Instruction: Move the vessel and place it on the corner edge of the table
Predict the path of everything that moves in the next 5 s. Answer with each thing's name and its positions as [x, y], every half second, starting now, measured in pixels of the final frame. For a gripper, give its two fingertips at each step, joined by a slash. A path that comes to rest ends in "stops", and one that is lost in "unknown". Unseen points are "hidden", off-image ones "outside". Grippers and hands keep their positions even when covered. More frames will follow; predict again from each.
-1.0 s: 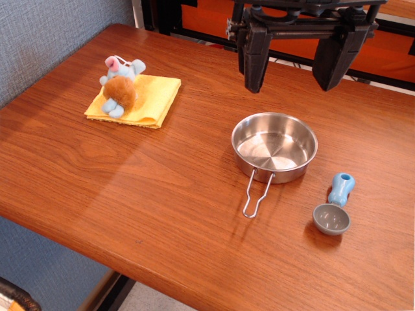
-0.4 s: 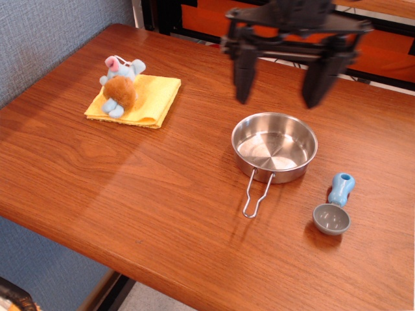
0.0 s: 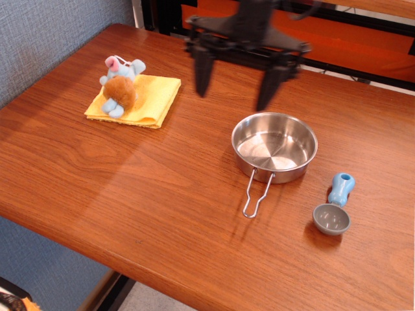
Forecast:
steel pan with wire handle: [274, 149] [274, 149] [274, 149] [274, 149] [274, 148] [273, 146] [272, 141] [244, 134] [207, 160] [149, 177] [103, 183]
black robot gripper: [201, 96]/[260, 110] [203, 102]/[247, 118] [222, 108]/[259, 127] [226, 120]/[259, 137] [229, 128]/[250, 140] [231, 134]/[242, 141] [227, 132]/[234, 135] [194, 134]/[206, 134] [158, 174]/[172, 167] [114, 208]/[124, 197] [72, 222]/[81, 209]

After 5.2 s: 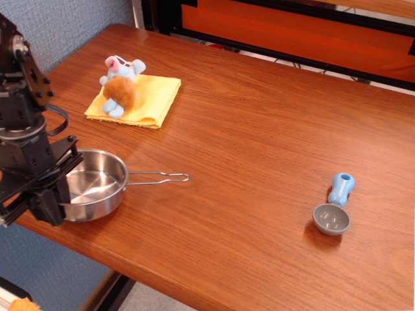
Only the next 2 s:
steel pan with wire handle: [86, 185] [77, 180] stops
black robot gripper: [55, 225]/[65, 211] [43, 223]/[56, 206] [25, 224]/[62, 203] [82, 182]/[129, 173] [139, 140]/[196, 143]

